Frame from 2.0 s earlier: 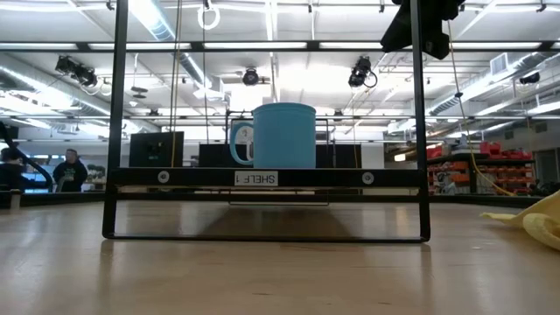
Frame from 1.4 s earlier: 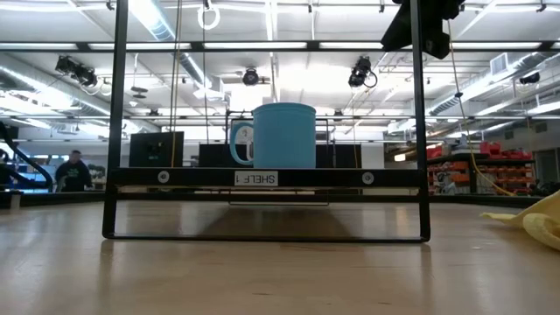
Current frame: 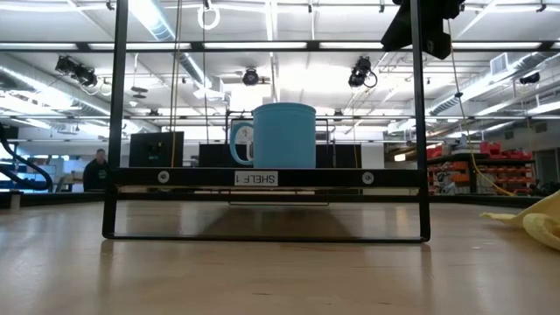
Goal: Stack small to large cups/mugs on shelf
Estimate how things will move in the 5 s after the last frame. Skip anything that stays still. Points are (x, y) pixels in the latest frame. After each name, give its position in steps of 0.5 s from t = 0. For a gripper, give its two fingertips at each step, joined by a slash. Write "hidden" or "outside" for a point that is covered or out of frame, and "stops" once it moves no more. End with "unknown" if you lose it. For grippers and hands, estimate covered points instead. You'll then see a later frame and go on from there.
pink translucent faceted tumbler: hidden (55, 39) (156, 41) (238, 44) (262, 58) (262, 69) (251, 72) (242, 74) stops
robot's left gripper: outside outside (151, 10)/(152, 9) (223, 26)/(223, 26) (245, 40)/(245, 39) (249, 52)/(249, 52) (245, 52)/(245, 52) (237, 61)/(238, 58) (247, 56)/(250, 48) (243, 1)/outside (138, 42)/(141, 38)
robot's right gripper: (384, 46)/(386, 52) (384, 46)/(386, 52) (384, 46)/(385, 51) (385, 45)/(386, 51) (390, 50)/(391, 55) (389, 51)/(390, 56) (389, 51)/(390, 56) (388, 50)/(389, 55) (388, 50)/(389, 55) (392, 49)/(393, 55) (408, 42)/(408, 48)

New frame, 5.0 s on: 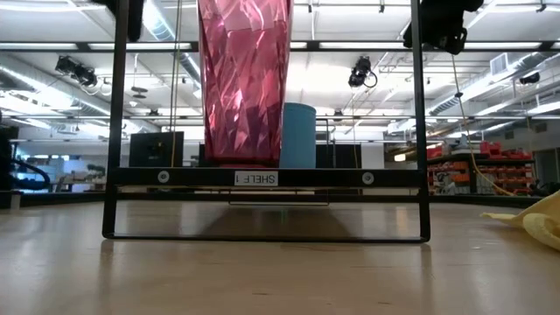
pink translucent faceted tumbler: (245, 74) (245, 74) (255, 75) (265, 75) (275, 75) stops
robot's left gripper: (138, 42)/(141, 38) (163, 81)/(165, 76) (206, 63)/(208, 58) (213, 61)/(215, 57) (222, 78)/(223, 75) (206, 50)/(206, 47) outside outside outside outside outside
robot's right gripper: (408, 42)/(408, 48) (411, 39)/(412, 45) (416, 43)/(416, 50) (400, 51)/(400, 58) (398, 51)/(398, 58) (402, 22)/(402, 31) outside outside outside outside outside

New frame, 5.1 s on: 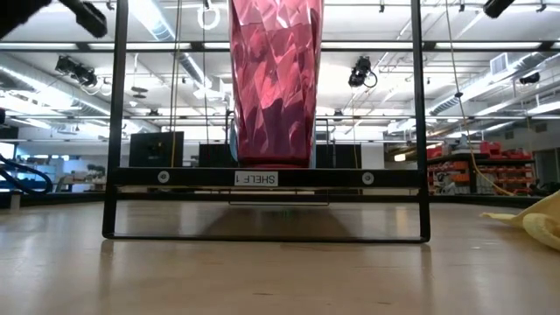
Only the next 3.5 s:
robot's left gripper: outside outside (115, 43)/(111, 39) (117, 61)/(113, 57) stops
robot's right gripper: outside outside outside (474, 53)/(466, 59) stops

